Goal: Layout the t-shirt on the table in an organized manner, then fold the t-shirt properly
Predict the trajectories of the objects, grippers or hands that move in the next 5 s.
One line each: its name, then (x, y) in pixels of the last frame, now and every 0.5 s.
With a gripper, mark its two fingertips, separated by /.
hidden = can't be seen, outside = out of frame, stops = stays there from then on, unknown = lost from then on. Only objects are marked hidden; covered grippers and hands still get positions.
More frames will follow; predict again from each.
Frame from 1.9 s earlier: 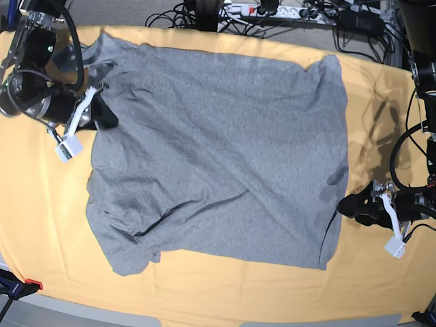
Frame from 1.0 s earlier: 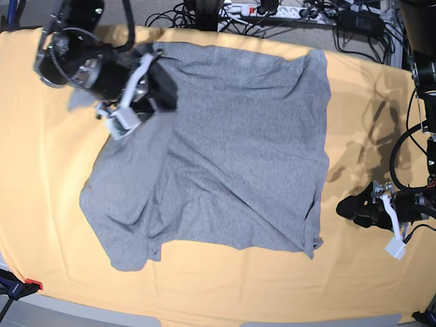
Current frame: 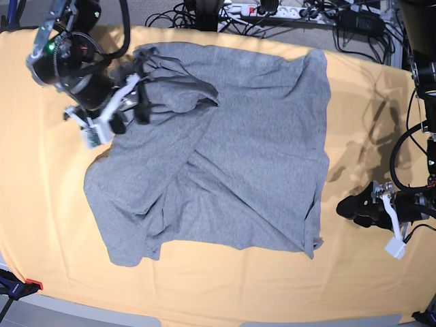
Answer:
grey t-shirt: (215, 153) (215, 153) (215, 153) (215, 153) (196, 150) (201, 150) stops
robot's right gripper: (154, 124)/(132, 134) (154, 118)/(136, 124) (161, 121)/(152, 125) (120, 144)/(118, 145) (40, 166)/(37, 166) (44, 176)/(41, 177) (126, 177)/(123, 179) (87, 193)/(61, 200) (103, 135)/(82, 147) (114, 126)/(102, 133) (97, 129)/(96, 130)

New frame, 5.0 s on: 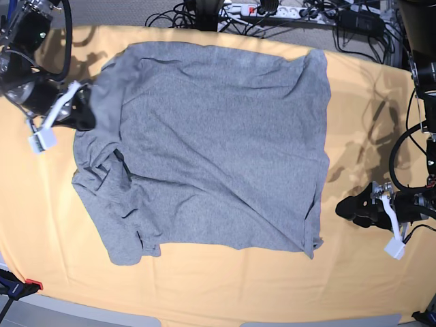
grey t-shirt: (204, 150) (197, 146) stops
robot's right gripper: (97, 129)/(96, 130) (57, 89)/(56, 90) (51, 63)/(49, 64) (66, 75)/(47, 80) (67, 160)/(48, 165) (89, 185)/(75, 184) (94, 179)/(81, 177) (92, 182)/(92, 182) (72, 229)/(71, 229) (82, 214)/(61, 216) (71, 197)/(60, 188)

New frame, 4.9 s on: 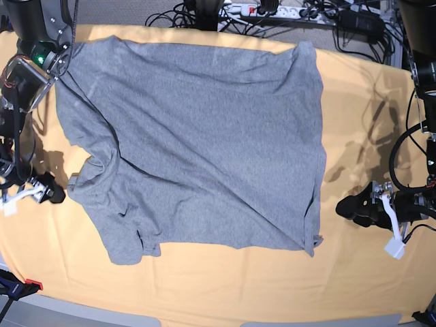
grey t-shirt: (194, 144) (193, 145) (193, 145) (191, 147) (187, 149) (184, 149) stops
robot's right gripper: (64, 205)/(51, 197) (88, 190)/(81, 183) (64, 223)/(63, 222) (81, 226)/(79, 227) (59, 241)/(57, 241) (42, 237)/(21, 235) (46, 231)/(34, 226) (54, 169)/(48, 167) (35, 131)/(26, 132) (36, 98)/(35, 98) (42, 95)/(42, 95)

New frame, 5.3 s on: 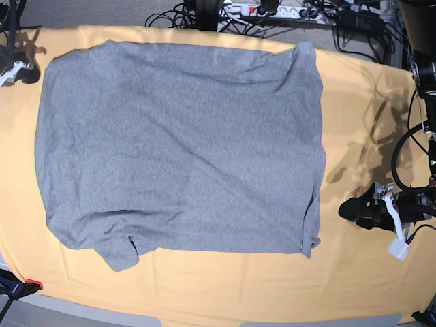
grey t-shirt: (181, 149) (181, 149) (185, 151) (186, 151) (180, 149) (181, 150) (196, 155) (200, 157) stops
robot's right gripper: (37, 83)/(37, 83) (51, 104)/(50, 104) (78, 111)/(77, 112) (126, 110)/(125, 111) (31, 110)/(30, 111) (69, 90)/(68, 90) (137, 116)/(136, 117) (205, 119)/(204, 120) (136, 154)/(135, 155) (97, 109)/(80, 116) (129, 91)/(111, 102)

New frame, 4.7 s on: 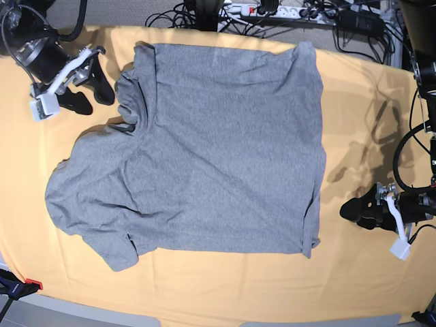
grey t-shirt: (200, 157) (200, 157) (200, 157) (196, 155) (181, 146) (175, 143) (180, 145) stops
robot's right gripper: (114, 102)/(94, 114) (135, 96)/(118, 108) (140, 106)/(137, 108) (121, 103)/(118, 105) (42, 89)/(39, 90) (64, 50)/(60, 50) (118, 82)/(115, 84) (157, 88)/(133, 110) (111, 79)/(86, 94) (119, 74)/(99, 87) (125, 80)/(124, 80)

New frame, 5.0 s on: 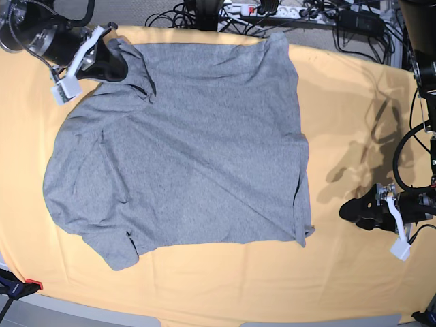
grey t-shirt: (183, 147) (183, 147) (183, 147) (183, 147) (183, 147) (183, 147) (182, 147) (180, 145) (176, 142) (170, 139) (171, 139)
robot's left gripper: (359, 224)/(344, 217) (359, 224)/(344, 217) (359, 224)/(344, 217) (358, 222)/(343, 215) (356, 213)/(341, 206) (354, 215)/(340, 208) (355, 215)/(340, 208) (355, 216)/(340, 209) (355, 216)/(341, 209) (353, 217)/(340, 210) (352, 209)/(338, 203)
robot's right gripper: (125, 80)/(124, 80) (104, 73)/(86, 83) (103, 71)/(101, 72) (110, 71)/(91, 82) (104, 77)/(84, 86) (109, 73)/(101, 77) (105, 80)/(102, 81) (69, 62)/(66, 64) (61, 21)/(58, 22) (46, 19)/(29, 18) (43, 64)/(22, 68)

